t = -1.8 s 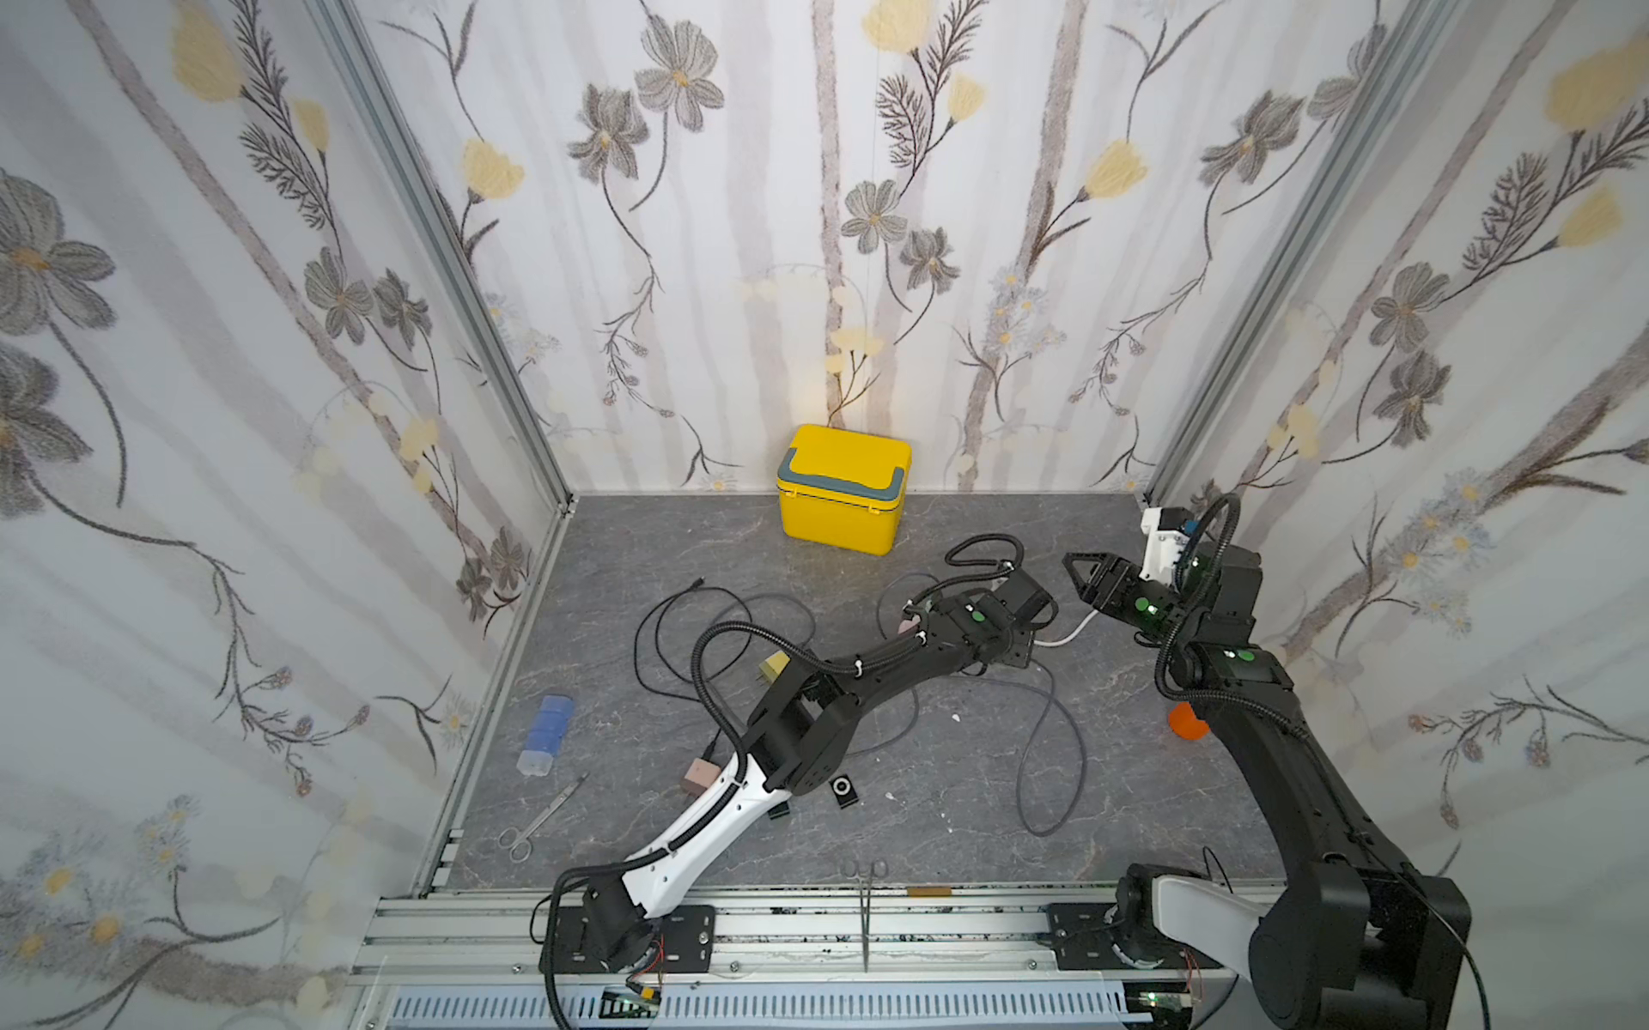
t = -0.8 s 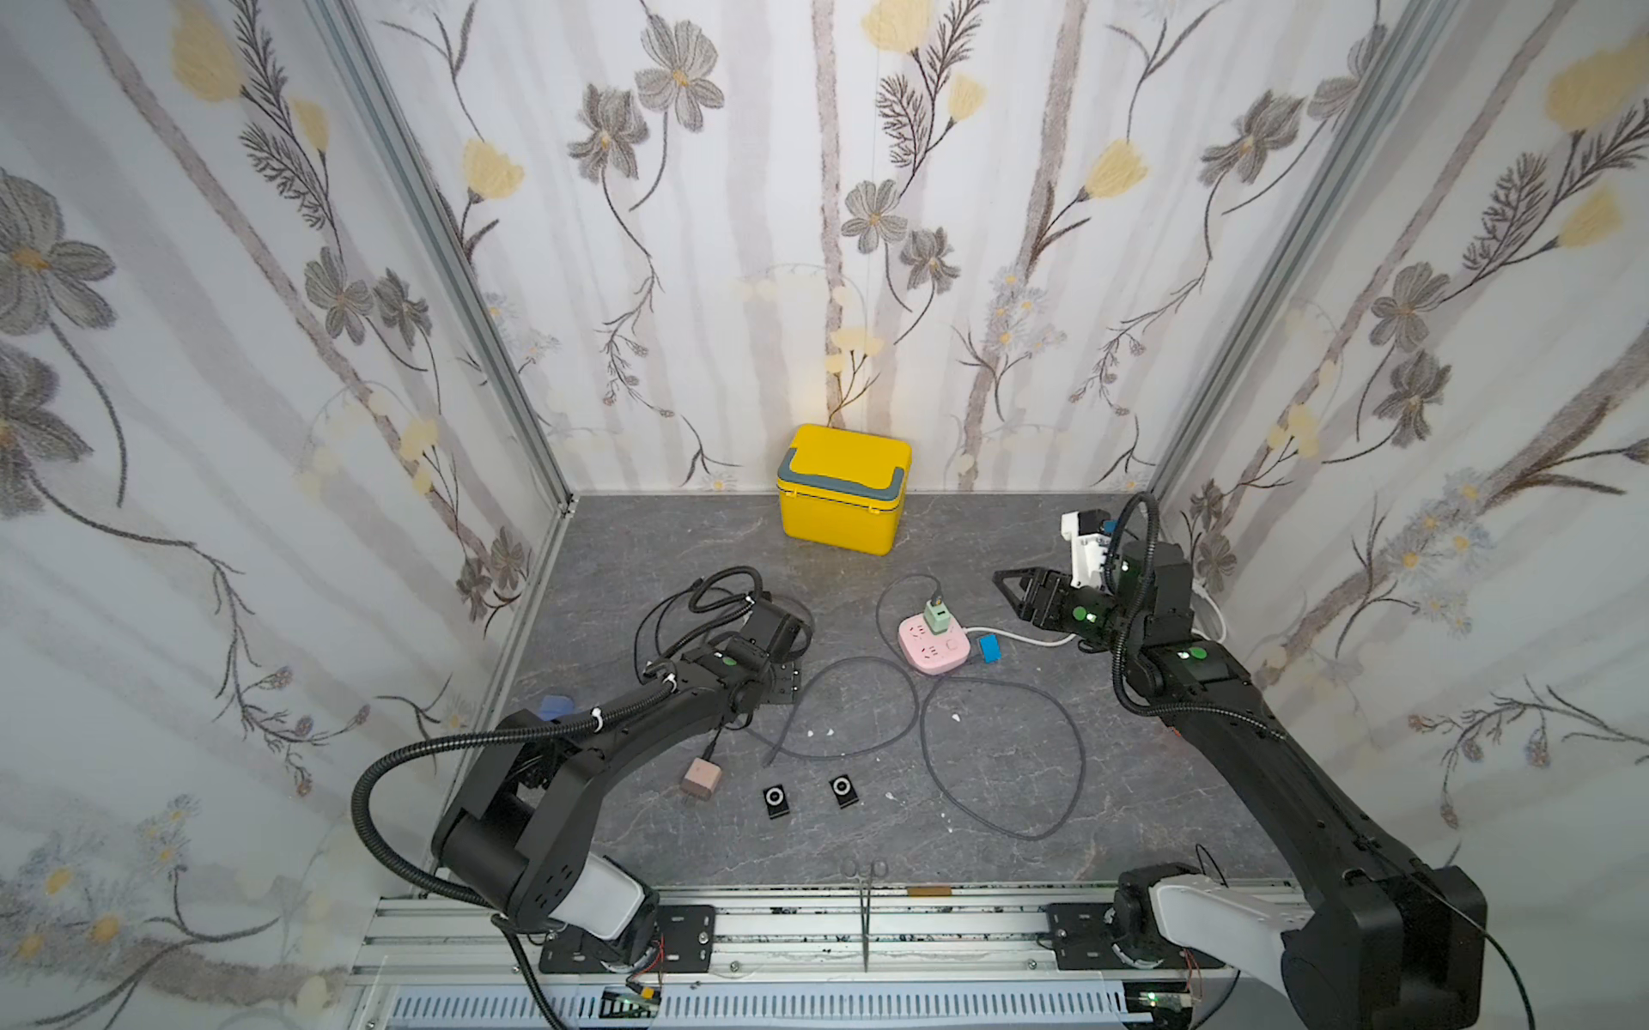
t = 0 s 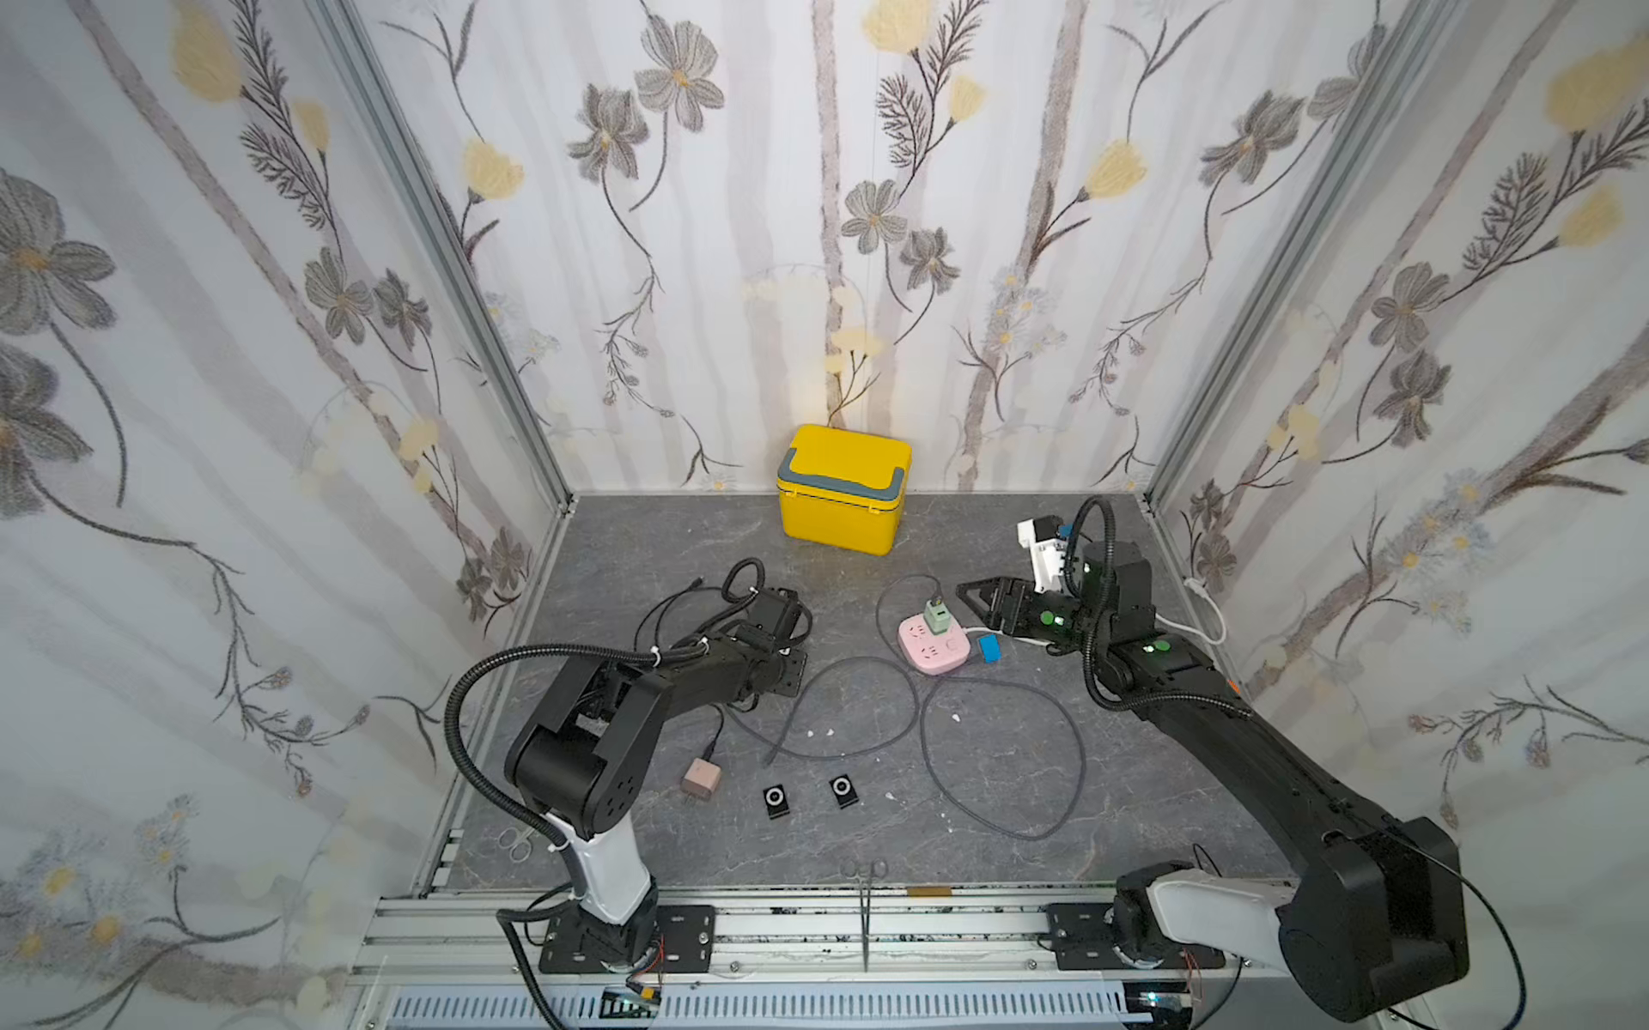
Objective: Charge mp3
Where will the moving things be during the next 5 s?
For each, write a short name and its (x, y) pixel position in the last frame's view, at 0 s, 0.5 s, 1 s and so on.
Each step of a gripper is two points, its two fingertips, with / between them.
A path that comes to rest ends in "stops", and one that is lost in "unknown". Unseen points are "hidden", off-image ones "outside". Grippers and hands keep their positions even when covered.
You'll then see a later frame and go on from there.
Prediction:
robot's left gripper: (764, 664)/(794, 672) (775, 648)/(799, 654) (806, 653)/(828, 668) (807, 662)/(830, 678) (790, 638)/(837, 666) (738, 588)/(791, 594) (739, 580)/(791, 579) (741, 572)/(792, 571) (749, 570)/(799, 570) (756, 572)/(804, 572) (762, 575)/(809, 575)
robot's right gripper: (958, 589)/(980, 592) (903, 615)/(924, 616) (827, 632)/(846, 630) (816, 654)/(826, 653) (822, 647)/(830, 645) (899, 639)/(911, 632) (918, 621)/(929, 615) stops

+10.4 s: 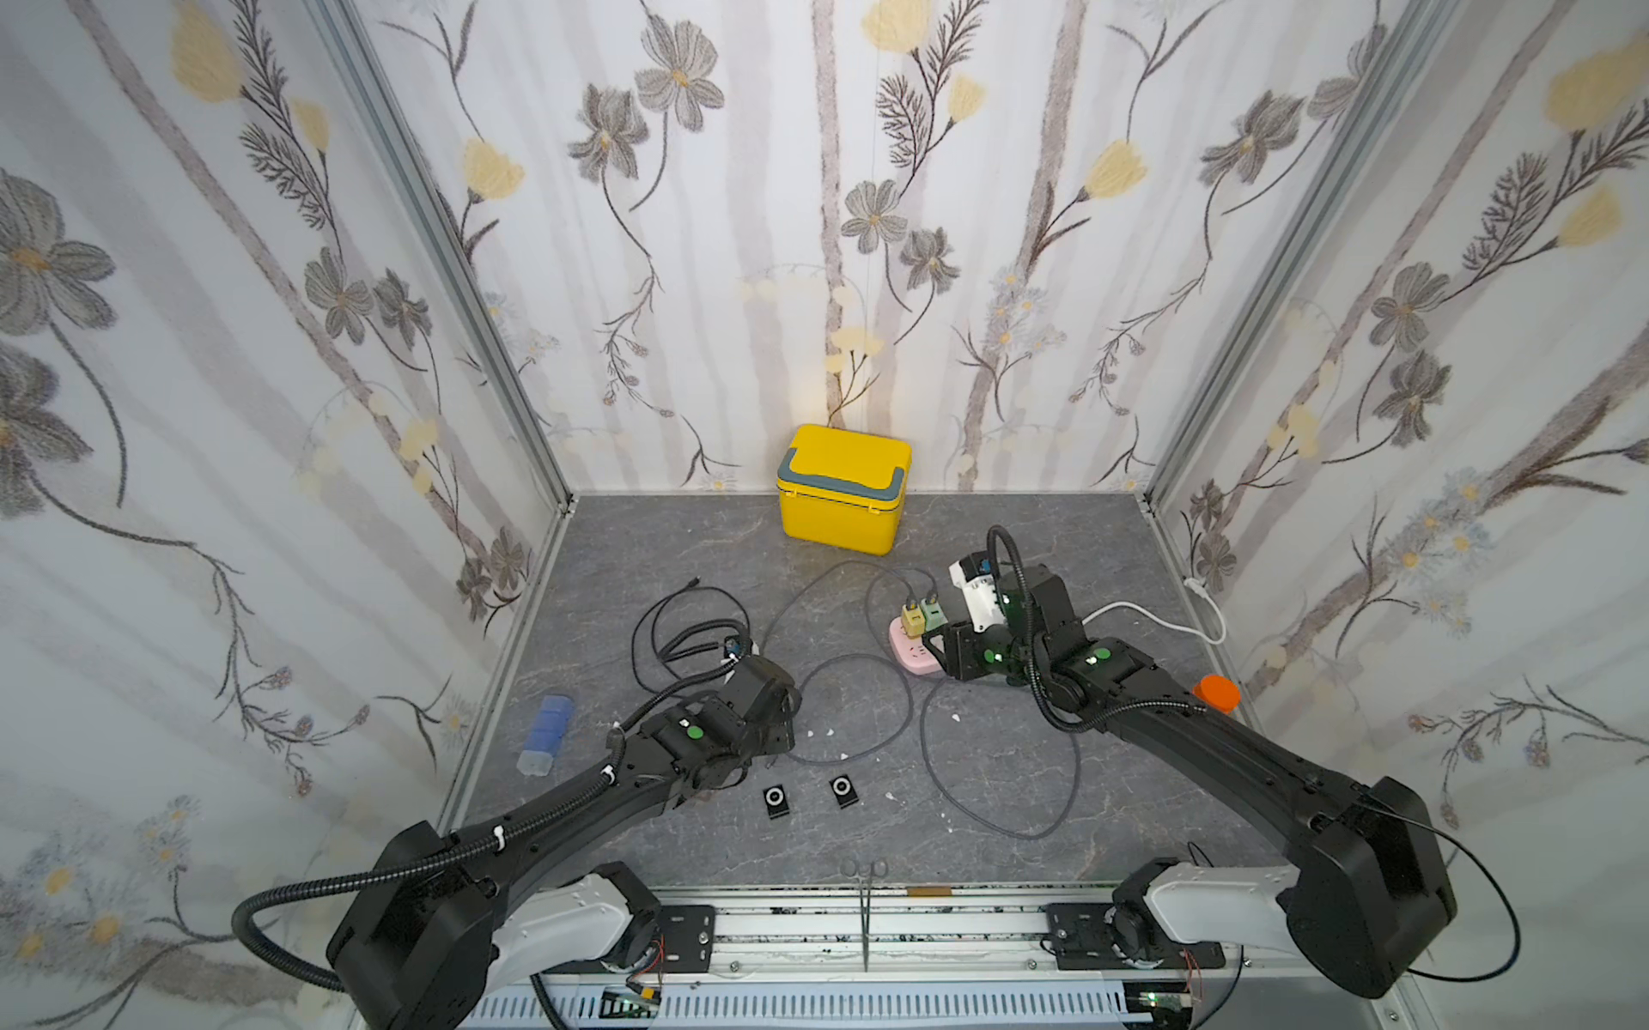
robot's left gripper: (747, 721)/(786, 716) (758, 764)/(785, 764) (763, 759)/(780, 759) (780, 748)/(785, 748) (848, 719)/(851, 721) (872, 716)/(875, 718) (868, 690)/(872, 692) (872, 689)/(875, 691) (879, 704)/(882, 706) (868, 698)/(879, 705) (843, 695)/(872, 720)
robot's right gripper: (924, 638)/(949, 632) (901, 648)/(922, 640) (902, 648)/(921, 640) (898, 665)/(917, 656) (871, 691)/(881, 681) (868, 698)/(875, 689) (871, 699)/(872, 698) (888, 690)/(885, 684) (882, 680)/(878, 676) (878, 687)/(878, 687) (874, 622)/(874, 622)

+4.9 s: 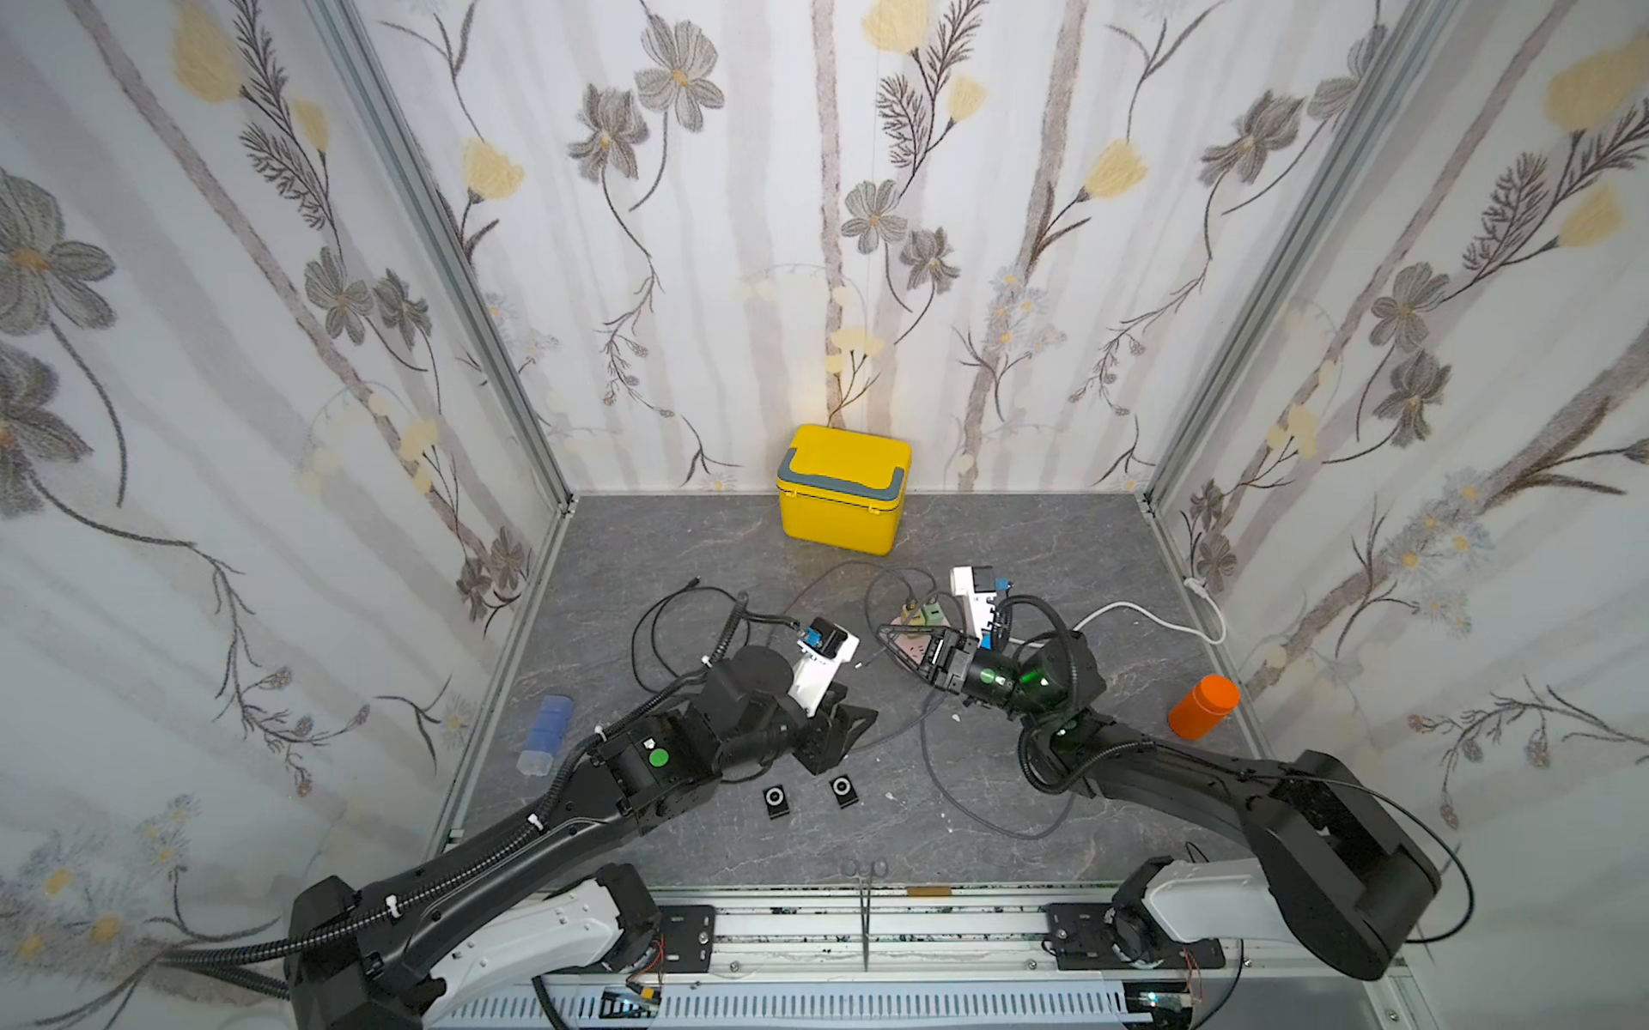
robot's left gripper: (845, 692)/(873, 715) (828, 667)/(855, 694) (835, 653)/(860, 678) (839, 653)/(855, 668) (840, 652)/(846, 659) (851, 668)/(856, 675) (856, 676)/(862, 684) (857, 679)/(862, 686) (839, 667)/(864, 701) (808, 739)/(835, 751) (806, 808)/(845, 802)
robot's right gripper: (878, 632)/(878, 632) (872, 629)/(873, 630) (864, 642)/(865, 642) (865, 643)/(866, 643) (863, 643)/(871, 644) (865, 669)/(876, 665) (857, 674)/(866, 671) (856, 676)/(859, 675) (862, 677)/(863, 677) (900, 660)/(902, 660) (911, 666)/(912, 666)

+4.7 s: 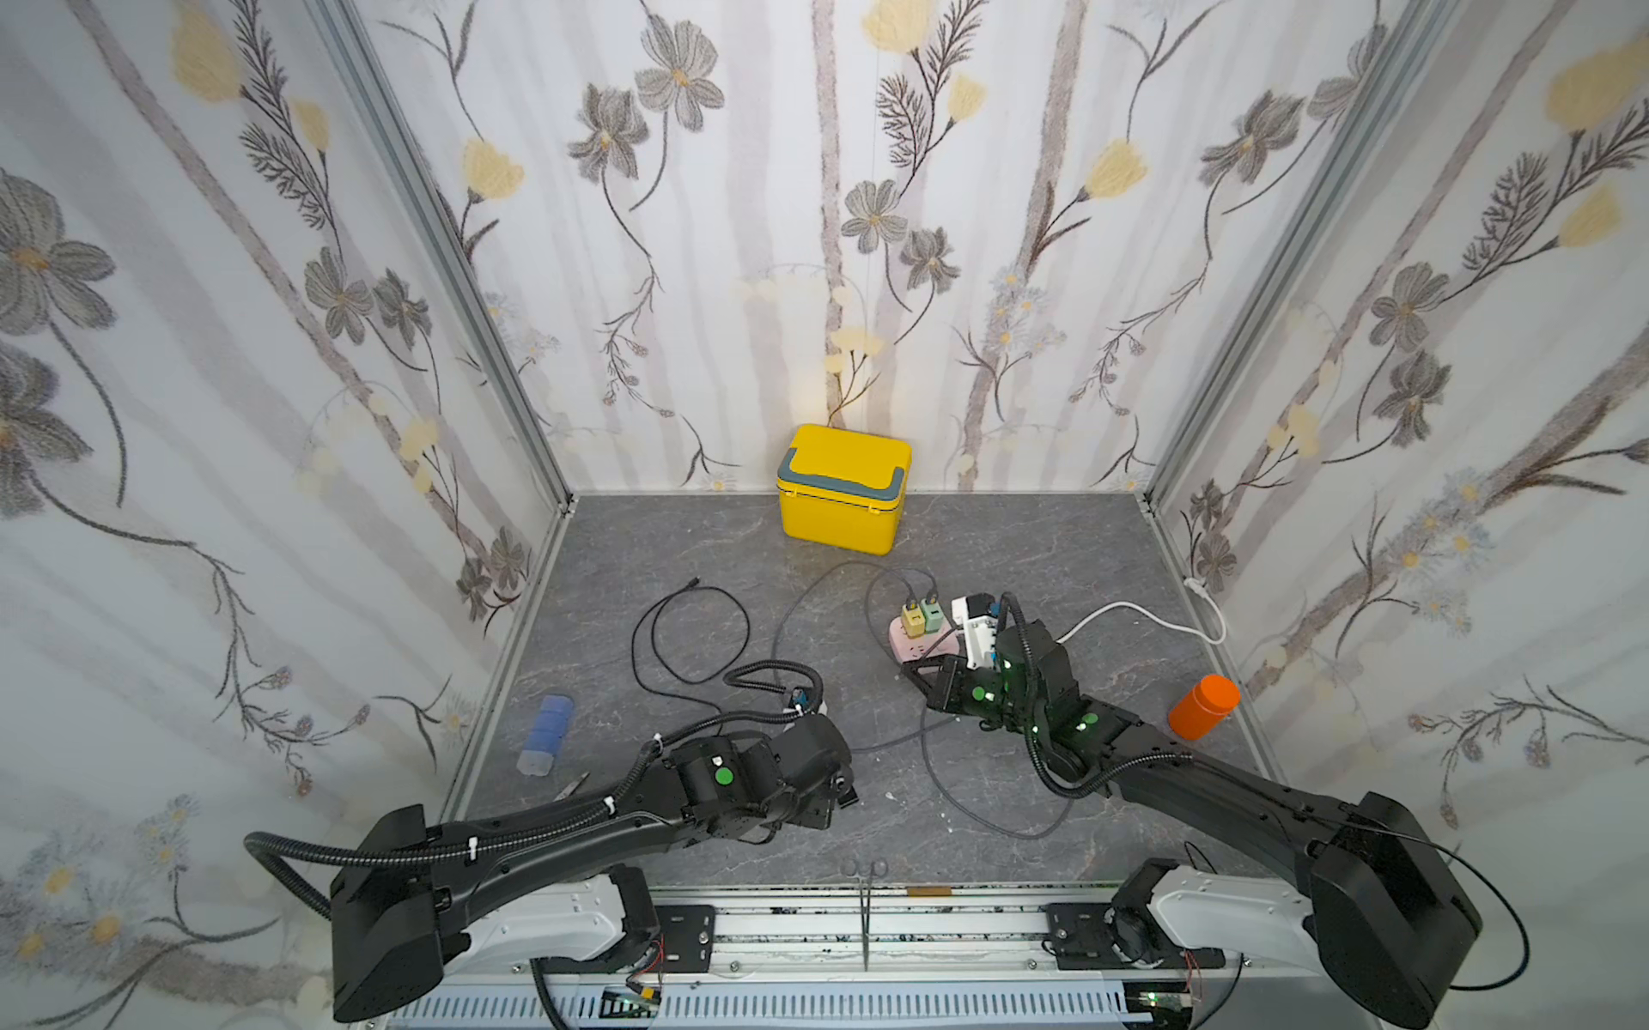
robot's left gripper: (802, 788)/(834, 794) (806, 810)/(845, 798) (816, 799)/(854, 784) (835, 786)/(872, 777) (839, 780)/(875, 785) (847, 775)/(880, 787) (843, 778)/(873, 790) stops
robot's right gripper: (905, 667)/(907, 667) (917, 662)/(919, 662) (925, 654)/(927, 654) (931, 652)/(932, 652) (935, 660)/(937, 660) (937, 664)/(939, 664) stops

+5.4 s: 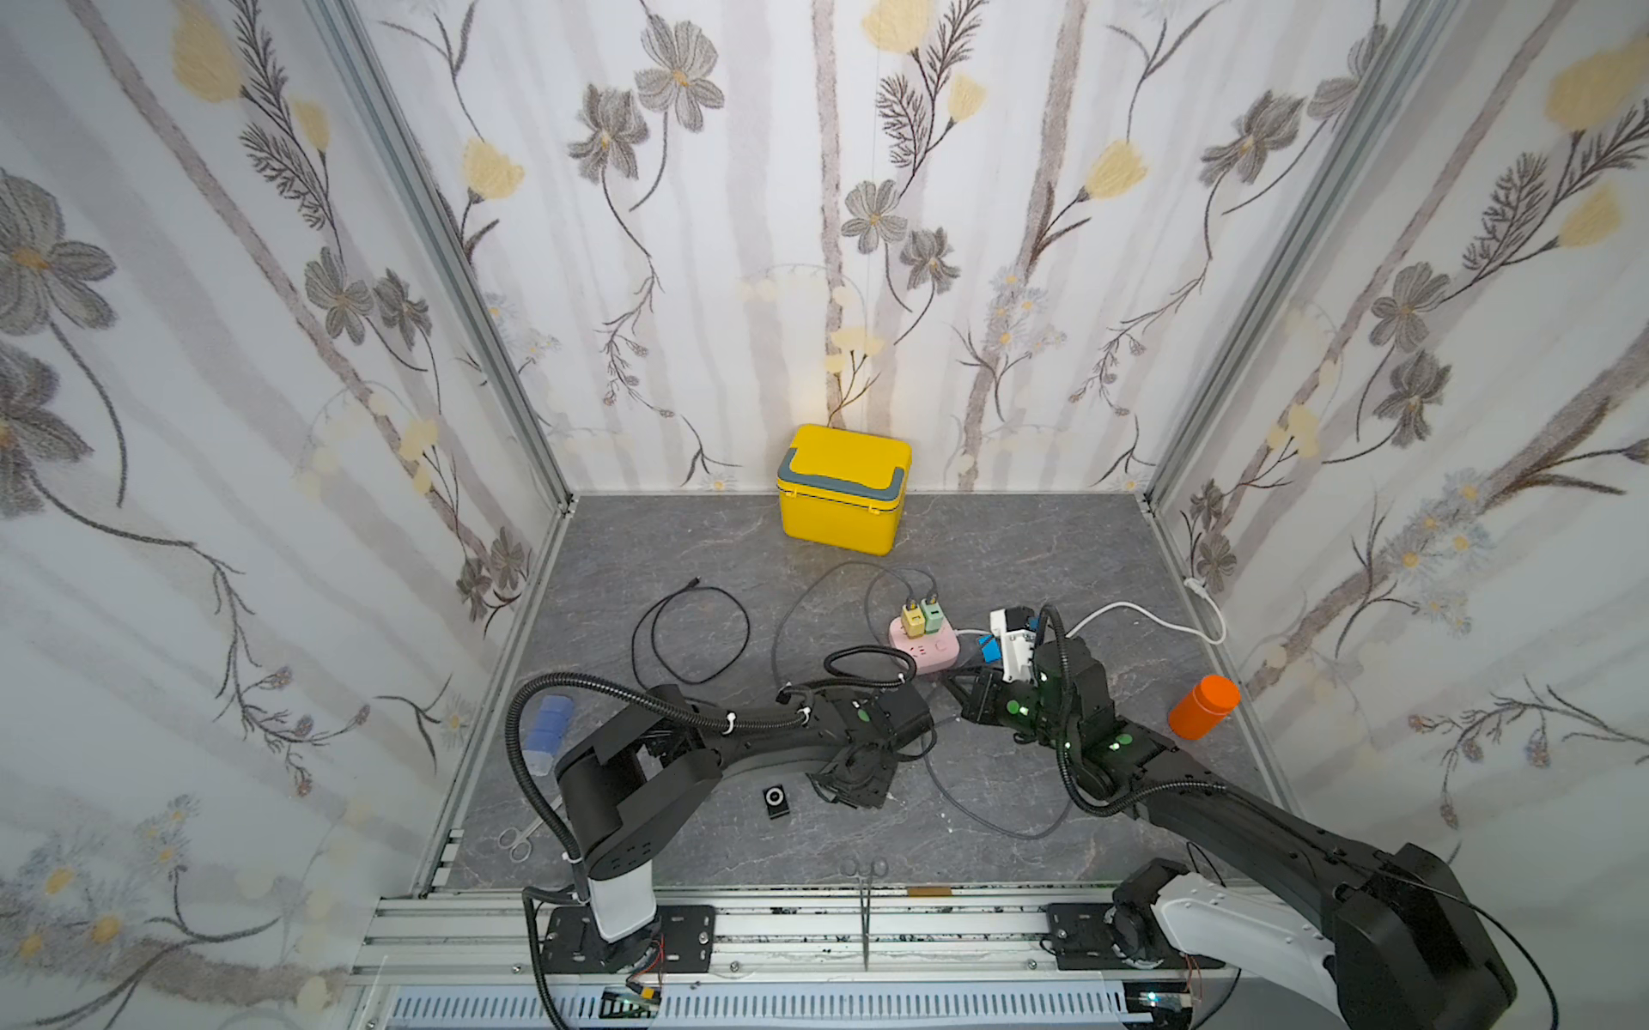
black mp3 player: hidden hidden (845, 677) (844, 651) (843, 614) (846, 606) (850, 611) stops
robot's left gripper: (842, 789)/(861, 798) (847, 781)/(865, 787) (870, 705)/(887, 706) (811, 642)/(828, 641) (836, 606)/(850, 607) (839, 598)/(851, 596) (842, 604)/(853, 601) (839, 605)/(851, 603) stops
robot's right gripper: (942, 675)/(944, 675) (948, 677)/(950, 677) (935, 690)/(936, 690) (912, 636)/(914, 636) (897, 612)/(899, 612) (878, 618)/(880, 618) (875, 616)/(876, 615) (866, 618)/(868, 617) (863, 620)/(864, 620) stops

